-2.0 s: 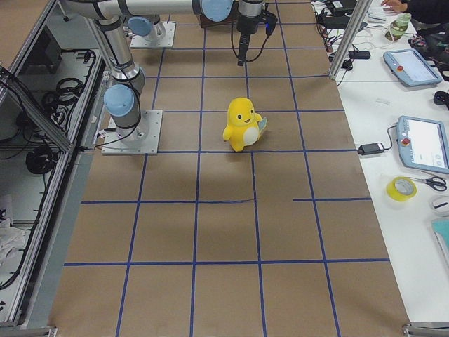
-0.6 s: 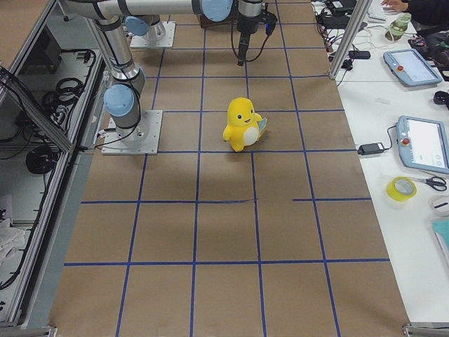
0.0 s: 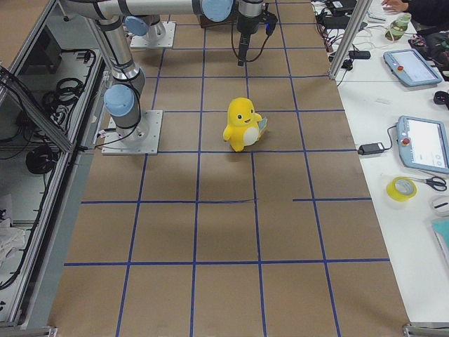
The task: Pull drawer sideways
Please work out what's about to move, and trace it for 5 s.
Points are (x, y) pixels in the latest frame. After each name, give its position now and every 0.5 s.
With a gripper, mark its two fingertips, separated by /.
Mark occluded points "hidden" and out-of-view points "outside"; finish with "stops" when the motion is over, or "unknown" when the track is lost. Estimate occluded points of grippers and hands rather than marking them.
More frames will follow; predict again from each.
robot's left gripper: outside/(232, 8) outside/(234, 7) outside/(235, 6) outside/(234, 5) outside/(233, 3) outside/(234, 2) outside/(234, 1) outside/(235, 2) outside/(235, 2) stops

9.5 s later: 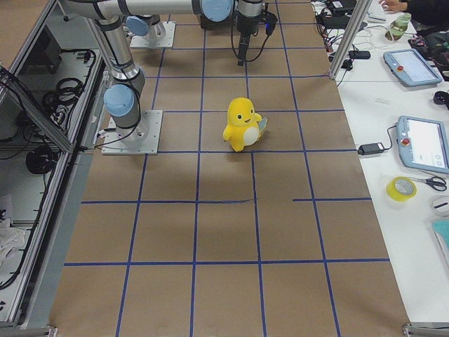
robot's left gripper: (238, 2)/(238, 5) (238, 2)/(238, 6) (239, 3)/(238, 6) (240, 4)/(239, 7) (241, 5)/(240, 9) (242, 5)/(241, 9) (242, 6)/(242, 9) (243, 7)/(242, 11) (244, 7)/(243, 11) (244, 5)/(243, 13) (250, 1)/(246, 18)

